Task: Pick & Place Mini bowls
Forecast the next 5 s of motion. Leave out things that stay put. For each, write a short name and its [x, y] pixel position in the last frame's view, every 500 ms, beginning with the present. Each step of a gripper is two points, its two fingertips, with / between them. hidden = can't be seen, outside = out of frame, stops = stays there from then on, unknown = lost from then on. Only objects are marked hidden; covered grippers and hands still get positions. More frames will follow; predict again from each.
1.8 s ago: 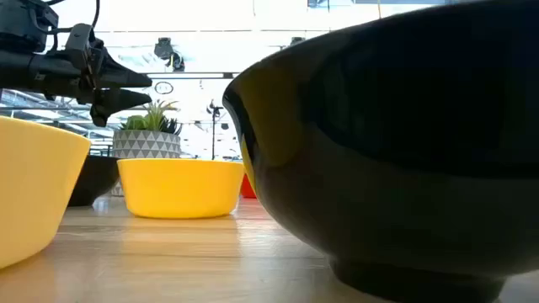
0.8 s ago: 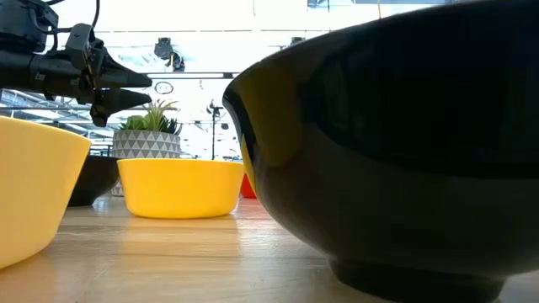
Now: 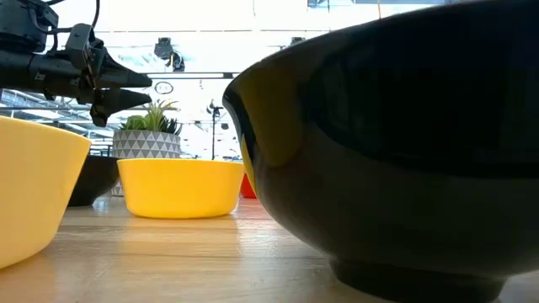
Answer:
robot's right gripper: [429, 75]/[421, 85] [429, 75]/[421, 85] [429, 75]/[421, 85] [429, 75]/[421, 85] [429, 75]/[421, 85] [428, 74]/[420, 84] [422, 69]/[415, 78] [408, 64]/[404, 72] [382, 56]/[380, 65] [386, 85]/[387, 93] [448, 116]/[444, 127]

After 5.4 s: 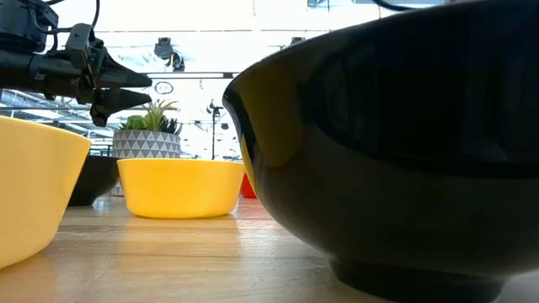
robot's right gripper: [472, 161]/[465, 162] [483, 179]/[472, 177] [488, 193]/[488, 192] [422, 107]/[422, 107] [381, 72]/[381, 72] [409, 109]/[409, 109] [414, 122]/[414, 122] [402, 127]/[402, 127] [399, 126]/[404, 124] [389, 92]/[395, 94] [365, 43]/[359, 54]

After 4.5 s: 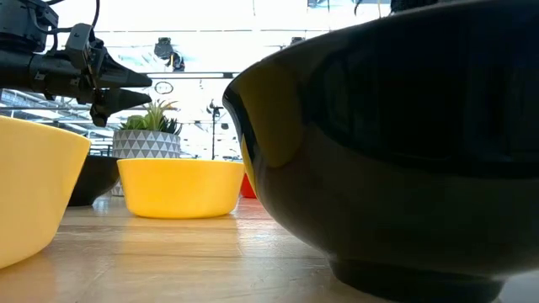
robot's right gripper: [389, 92]/[395, 94] [365, 43]/[359, 54] [404, 106]/[379, 108] [418, 170]/[389, 166] [390, 185]/[385, 183] [383, 120]/[382, 120] [353, 51]/[353, 51] [380, 99]/[380, 99] [391, 108]/[391, 108] stops

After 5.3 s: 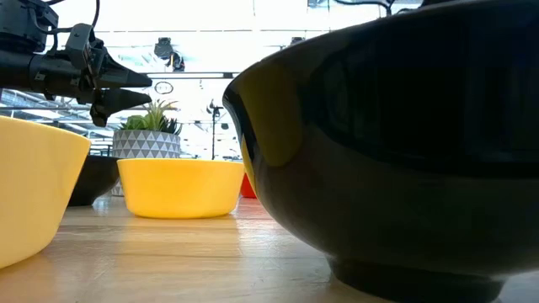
robot's left gripper: [154, 97]/[152, 82] [154, 97]/[152, 82] [154, 97]/[153, 82] [159, 76]/[154, 60] [187, 113]/[185, 104] [182, 151]/[172, 155] [178, 176]/[172, 180] [220, 146]/[220, 146] [296, 146]/[296, 146] [310, 161]/[310, 161] [310, 135]/[312, 134]
robot's right gripper: [391, 95]/[394, 93] [376, 70]/[380, 72] outside/[355, 3] outside outside outside/[365, 6] outside/[366, 8] outside/[366, 8] outside/[364, 13] [371, 23]/[366, 35] [371, 25]/[367, 37]

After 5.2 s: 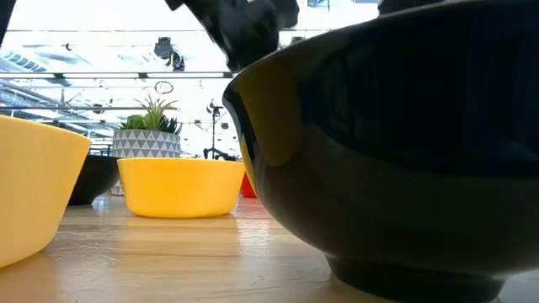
robot's left gripper: [292, 100]/[293, 93] [223, 23]/[221, 5] outside outside outside outside outside [205, 0]/outside [201, 4]/outside outside [169, 72]/[150, 56]
robot's right gripper: [376, 7]/[367, 25] [360, 86]/[348, 95] [343, 172]/[332, 166] [338, 188]/[337, 186] [317, 67]/[317, 67] [319, 74]/[319, 74] [320, 111]/[320, 111] [324, 118]/[324, 118] [324, 119]/[326, 118] [320, 86]/[325, 86] [326, 27]/[328, 31]

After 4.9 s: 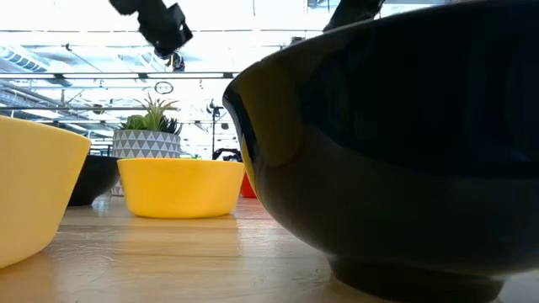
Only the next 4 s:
yellow mini bowl: [181, 188] [181, 188] [205, 186] [255, 187] [278, 186] [280, 186] [280, 186] [280, 186] hidden
robot's left gripper: [181, 49]/[166, 30] [145, 154]/[111, 156] [174, 184]/[168, 187] [270, 157]/[270, 157] [292, 175]/[292, 176] [297, 163]/[296, 169] [261, 69]/[259, 62] [234, 2]/outside outside
robot's right gripper: [324, 33]/[326, 36] [331, 18]/[332, 22] [339, 45]/[340, 47] [336, 54]/[337, 56] [335, 52]/[336, 55] [338, 55]/[339, 58] [342, 82]/[338, 87] [328, 136]/[324, 138] [306, 179]/[301, 172]

